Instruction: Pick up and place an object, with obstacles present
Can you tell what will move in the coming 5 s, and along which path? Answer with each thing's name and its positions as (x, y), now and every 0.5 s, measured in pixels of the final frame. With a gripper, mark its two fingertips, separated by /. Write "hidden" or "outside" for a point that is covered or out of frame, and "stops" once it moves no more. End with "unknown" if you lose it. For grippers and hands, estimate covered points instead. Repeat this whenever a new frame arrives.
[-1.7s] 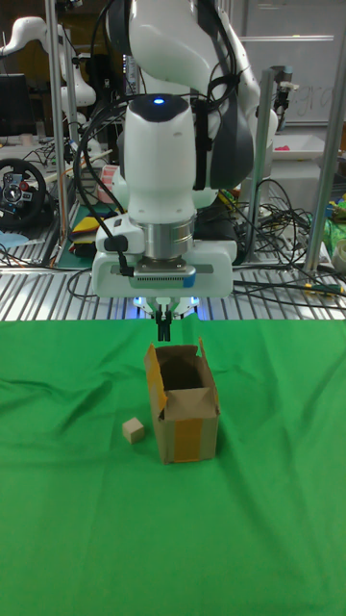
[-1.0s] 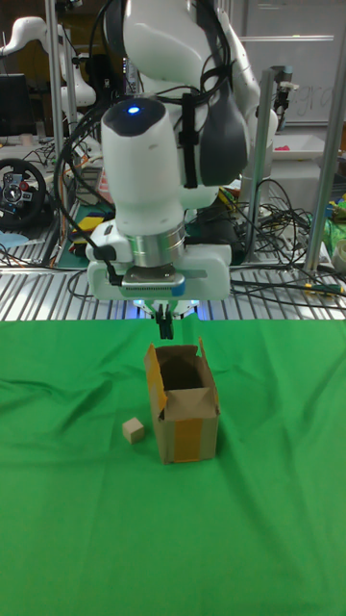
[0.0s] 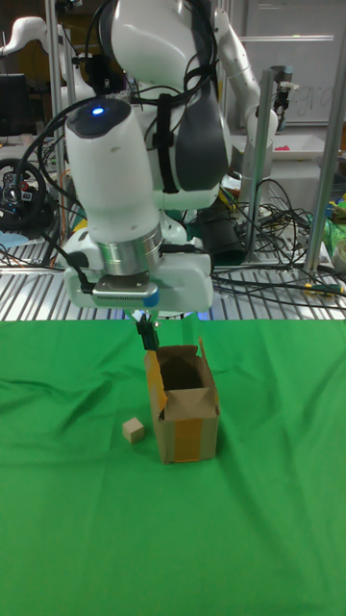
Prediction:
black two-finger gripper: (148, 349)/(155, 349) (144, 350)/(151, 352) (143, 352)/(149, 353) (142, 353)/(149, 355) (142, 354)/(148, 357) (137, 361)/(142, 364) (131, 368)/(138, 372) (129, 370)/(140, 379) (126, 372)/(142, 387) (124, 374)/(144, 395) (121, 376)/(145, 402)

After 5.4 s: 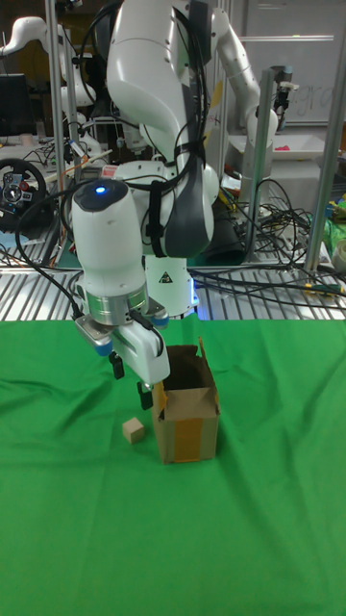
black two-finger gripper: (119, 377)/(147, 408) (116, 384)/(141, 415) (112, 389)/(136, 421) (110, 391)/(134, 423) (110, 392)/(134, 424) (113, 393)/(136, 425) (117, 398)/(140, 430) (121, 405)/(144, 436) (124, 409)/(146, 440) (124, 411)/(144, 439) (125, 413)/(143, 439)

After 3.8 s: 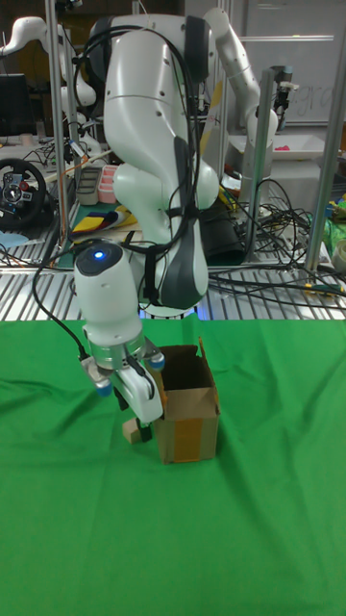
small wooden cube: (133, 430) (133, 430) (133, 430) (133, 430) (133, 430) (133, 430) (133, 430) (132, 429) (127, 419) (127, 409) (129, 397)
black two-finger gripper: (124, 409)/(146, 440) (124, 411)/(145, 440) (125, 412)/(144, 439) (125, 414)/(142, 439) (125, 416)/(141, 438) (126, 418)/(139, 438) (126, 420)/(138, 437) (126, 420)/(136, 435) (121, 412)/(133, 425) (120, 402)/(133, 415) (122, 391)/(136, 404)

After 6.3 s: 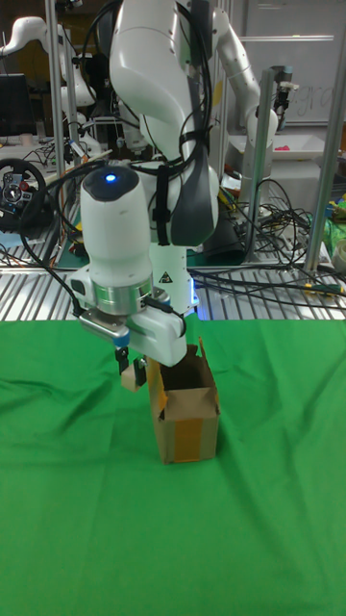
small wooden cube: (133, 378) (133, 378) (133, 378) (134, 376) (146, 368) (166, 356) (187, 343) (205, 342) (220, 346) (227, 354) (234, 362)
black two-finger gripper: (124, 373)/(141, 384) (123, 376)/(142, 384) (123, 378)/(143, 383) (124, 376)/(145, 380) (136, 368)/(157, 372) (156, 355)/(177, 359) (176, 342)/(197, 347) (195, 341)/(216, 347) (211, 344)/(231, 351) (218, 352)/(238, 359) (226, 360)/(244, 367)

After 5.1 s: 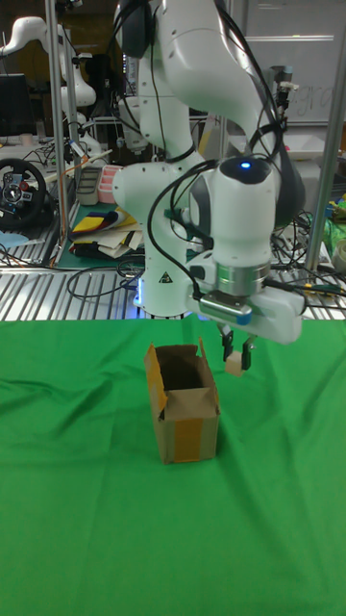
small wooden cube: (236, 364) (237, 368) (238, 371) (239, 375) (242, 375) (245, 375) (248, 376) (253, 386) (257, 396) (258, 405) (258, 414)
black two-finger gripper: (227, 361)/(245, 369) (228, 364)/(246, 373) (230, 368)/(247, 378) (231, 371)/(247, 382) (234, 371)/(250, 382) (237, 372)/(254, 382) (240, 372)/(257, 382) (245, 382)/(261, 393) (250, 391)/(265, 404) (250, 400)/(265, 413) (250, 409)/(265, 422)

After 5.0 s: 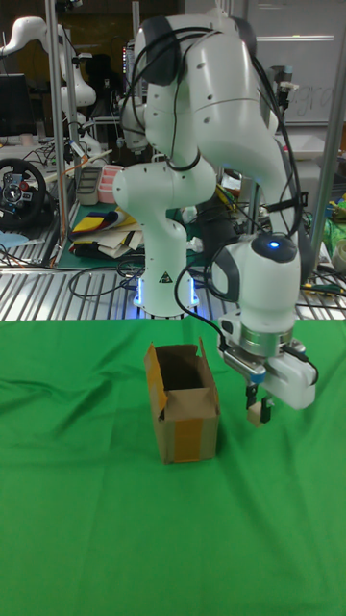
small wooden cube: (258, 414) (258, 419) (258, 425) (258, 429) stops
black two-finger gripper: (250, 409)/(265, 422) (247, 407)/(269, 426) (244, 406)/(273, 431) (241, 404)/(277, 434) (239, 396)/(276, 424) (236, 385)/(276, 412) (228, 376)/(271, 400) (215, 369)/(262, 388) (202, 361)/(253, 375) (191, 359)/(244, 370) (178, 358)/(231, 367)

